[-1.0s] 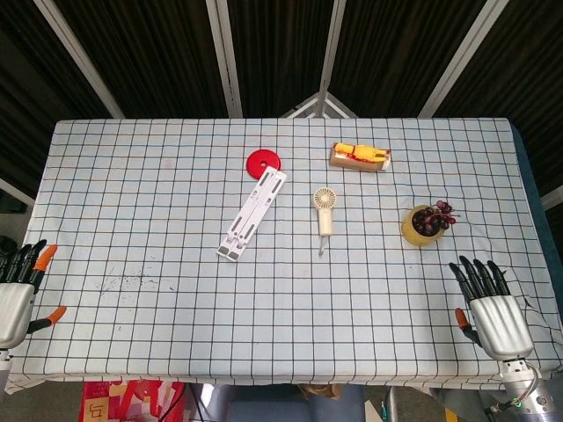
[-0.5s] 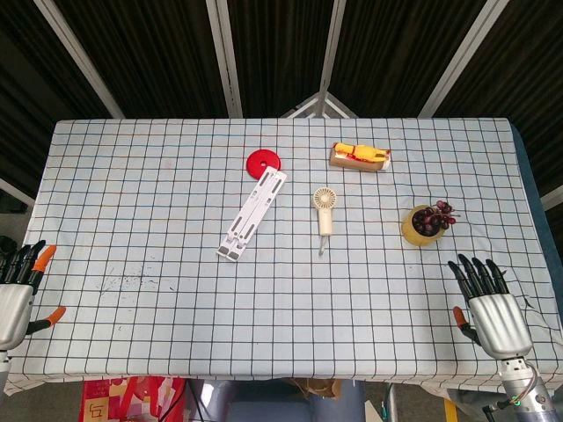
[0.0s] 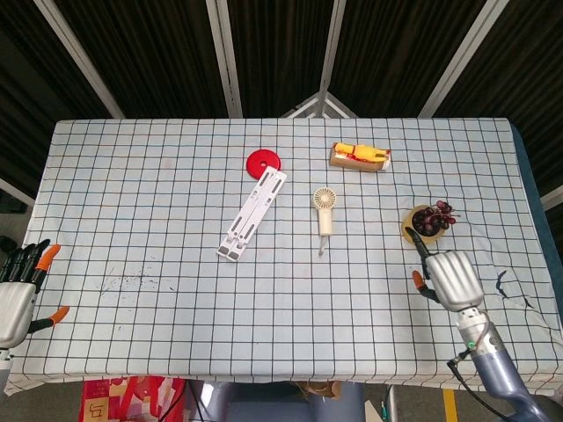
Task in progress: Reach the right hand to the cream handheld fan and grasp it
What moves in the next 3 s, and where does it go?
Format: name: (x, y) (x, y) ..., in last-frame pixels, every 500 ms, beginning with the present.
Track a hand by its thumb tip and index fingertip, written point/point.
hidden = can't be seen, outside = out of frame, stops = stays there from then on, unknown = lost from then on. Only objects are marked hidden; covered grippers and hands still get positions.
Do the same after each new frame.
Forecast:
right robot hand: (415, 272)/(407, 229) (367, 253)/(356, 220) (344, 244)/(334, 214) (341, 241)/(332, 211) (338, 239)/(329, 210) stops

